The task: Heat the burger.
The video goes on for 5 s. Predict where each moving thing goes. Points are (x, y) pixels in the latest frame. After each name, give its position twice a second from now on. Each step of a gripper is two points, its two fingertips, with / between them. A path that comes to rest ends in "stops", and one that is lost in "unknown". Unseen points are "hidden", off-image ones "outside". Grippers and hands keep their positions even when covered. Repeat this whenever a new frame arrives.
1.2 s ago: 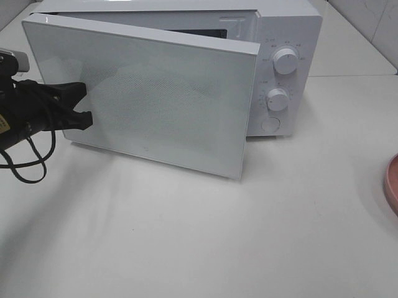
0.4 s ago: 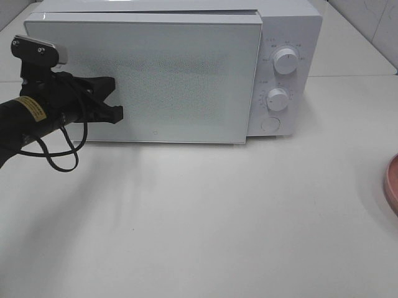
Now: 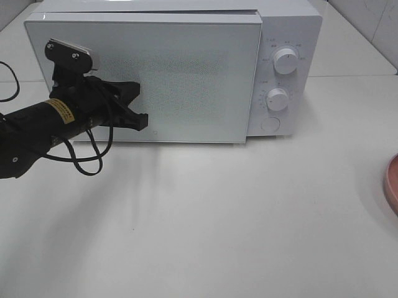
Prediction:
black robot gripper: (147, 121)/(139, 88) (191, 112)/(185, 74) (211, 92)/(201, 56) (222, 68)/(207, 35) (205, 75)/(190, 51) (159, 109)/(144, 80) outside outside outside outside outside

